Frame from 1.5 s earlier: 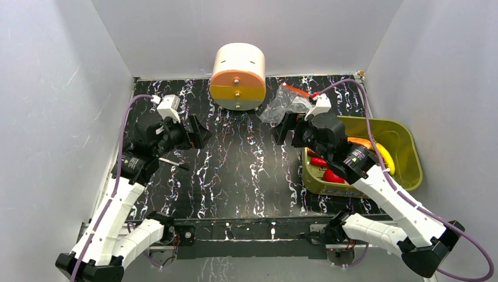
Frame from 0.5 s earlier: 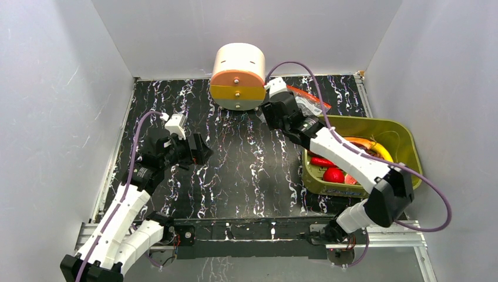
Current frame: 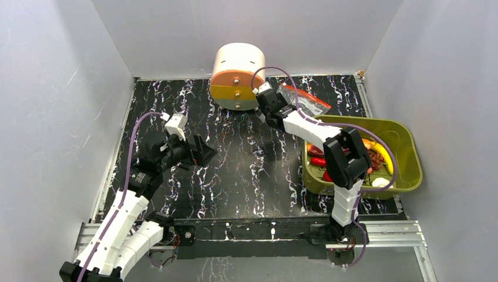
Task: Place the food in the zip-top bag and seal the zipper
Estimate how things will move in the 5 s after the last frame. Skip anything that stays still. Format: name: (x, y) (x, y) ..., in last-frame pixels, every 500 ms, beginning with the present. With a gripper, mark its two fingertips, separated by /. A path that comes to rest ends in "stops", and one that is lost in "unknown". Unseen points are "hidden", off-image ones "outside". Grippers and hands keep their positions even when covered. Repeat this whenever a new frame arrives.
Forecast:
clear zip-top bag with orange zipper: (293, 107) (291, 110) (290, 114) (270, 131) (255, 150) (253, 164) (249, 176) (243, 172) (233, 149) (230, 139) (230, 135)
robot's left gripper: (198, 147)/(215, 151) (195, 146)/(213, 150) (197, 148)/(215, 154) (202, 146)/(218, 155) (207, 138)/(220, 153) (212, 138)/(223, 156) (217, 145)/(224, 162) (223, 154)/(223, 154) (207, 129)/(207, 129) stops
robot's right gripper: (280, 116)/(287, 111) (288, 114)/(289, 113) (282, 118)/(282, 118) (262, 124)/(262, 124) (253, 147)/(253, 147) (250, 159)/(250, 159) (251, 164)/(251, 164) (251, 160)/(251, 158) (257, 151)/(267, 139) (253, 154)/(263, 142) (250, 159)/(258, 146)

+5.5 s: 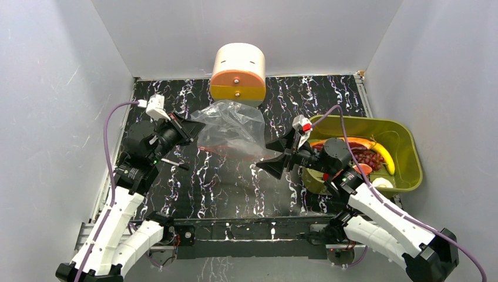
clear zip-top bag with orange zipper: (230, 130) (230, 130) (232, 127) (235, 118) (239, 138) (237, 135) (235, 136) (232, 144) (233, 140) (223, 132) (223, 134)
robot's left gripper: (203, 123)/(203, 123) (203, 121)/(203, 121) (192, 124)/(205, 123) (199, 138)/(211, 150) (210, 144)/(218, 162) (215, 147)/(222, 165) (220, 153)/(221, 155) (220, 150)/(220, 150) (215, 141)/(215, 141) stops
robot's right gripper: (257, 163)/(264, 145) (255, 156)/(261, 144) (257, 146)/(257, 146) (250, 131)/(250, 131) (241, 128)/(241, 128) (241, 127)/(241, 127) (239, 127)/(239, 127) (246, 127)/(252, 131) (248, 128)/(258, 130) (248, 124)/(257, 125) (226, 131)/(236, 130)

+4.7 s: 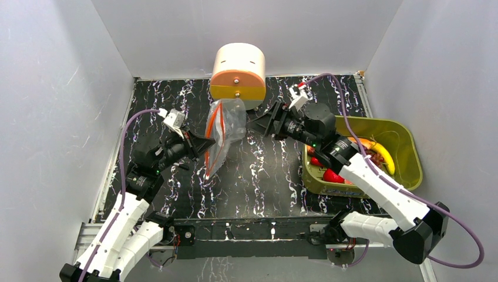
clear zip-top bag with orange zipper: (223, 132) (223, 135) (223, 140) (225, 143) (229, 143) (224, 142) (224, 145) (225, 148) stops
robot's left gripper: (214, 140)/(214, 140) (213, 138)/(213, 138) (214, 139)/(214, 139) (204, 134)/(204, 134) (211, 136)/(211, 136) (214, 140)/(214, 140) (217, 140)/(217, 140) (219, 140)/(219, 140) (218, 143)/(218, 143) (216, 152)/(216, 152) (215, 151)/(215, 151)
robot's right gripper: (247, 125)/(256, 126) (225, 131)/(234, 130) (215, 131)/(222, 130) (246, 134)/(247, 133) (251, 147)/(257, 147) (251, 143)/(254, 143) (237, 142)/(239, 142) (254, 155)/(256, 155) (249, 152)/(256, 151) (262, 132)/(275, 132) (313, 112)/(325, 119)

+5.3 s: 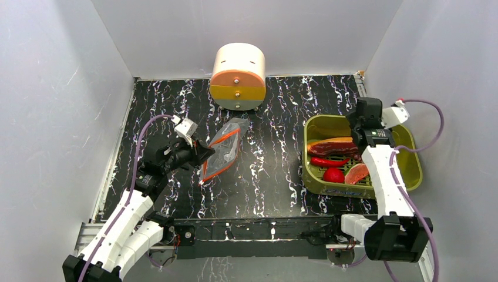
dark red and orange meat slab: (340, 146) (340, 146) (340, 146) (340, 145) (340, 143) (341, 143) (341, 143) (341, 142) (341, 142) (343, 142) (348, 134)
robot's right gripper: (354, 119)/(361, 131) (359, 136)/(364, 147) (356, 138)/(360, 153) (357, 137)/(361, 154) (353, 144)/(355, 151) (357, 142)/(357, 142) (359, 142)/(359, 142) (354, 141)/(354, 141) (350, 137)/(352, 142) (348, 141)/(350, 145) (358, 139)/(358, 141)

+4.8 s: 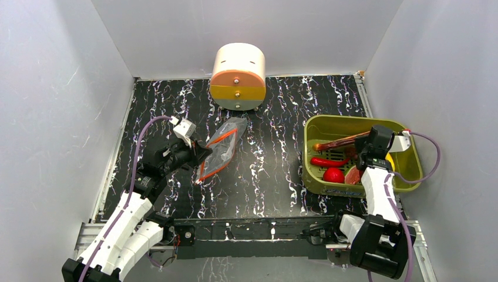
clear zip-top bag with orange zipper: (222, 149) (223, 148) (224, 148) (225, 145) (226, 134) (226, 132) (225, 136) (227, 141) (226, 145) (223, 148) (221, 151)
dark red and orange meat slab: (346, 140) (350, 127) (354, 113) (349, 99) (315, 109) (279, 139) (251, 170) (243, 182) (237, 182) (232, 173) (228, 164)
robot's left gripper: (211, 150)/(211, 150) (211, 149)/(211, 149) (213, 150)/(213, 150) (213, 148)/(213, 148) (212, 137)/(212, 137) (211, 136)/(211, 136) (214, 146)/(214, 146) (215, 147)/(215, 147) (218, 153)/(218, 153) (220, 155)/(220, 155) (221, 155)/(221, 155)
robot's right gripper: (359, 139)/(359, 140) (373, 122)/(374, 124) (376, 107)/(377, 109) (360, 88)/(362, 89) (320, 98)/(321, 99) (278, 126)/(279, 126) (243, 163)/(244, 163) (237, 171)/(238, 171) (237, 168)/(238, 168) (233, 158)/(234, 159) (228, 147)/(230, 147)

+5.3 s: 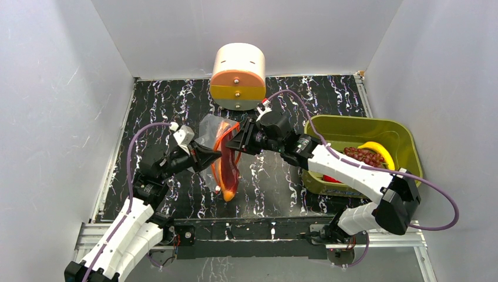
clear zip-top bag with orange zipper: (218, 150) (218, 148) (200, 154) (197, 154) (197, 154) (196, 155) (195, 157) (194, 157) (196, 156) (206, 150) (214, 146)
dark red and orange meat slab: (227, 160) (229, 165) (231, 171) (231, 172) (230, 173) (229, 174) (227, 175) (226, 176) (225, 174) (223, 160) (222, 150)
robot's right gripper: (227, 144)/(230, 145) (228, 148)/(229, 149) (228, 146)/(231, 146) (233, 143)/(240, 144) (243, 167)/(256, 162) (235, 185)/(248, 168) (238, 194)/(250, 175) (241, 197)/(253, 179) (243, 194)/(249, 185) (240, 182)/(246, 174) (238, 173)/(245, 165)

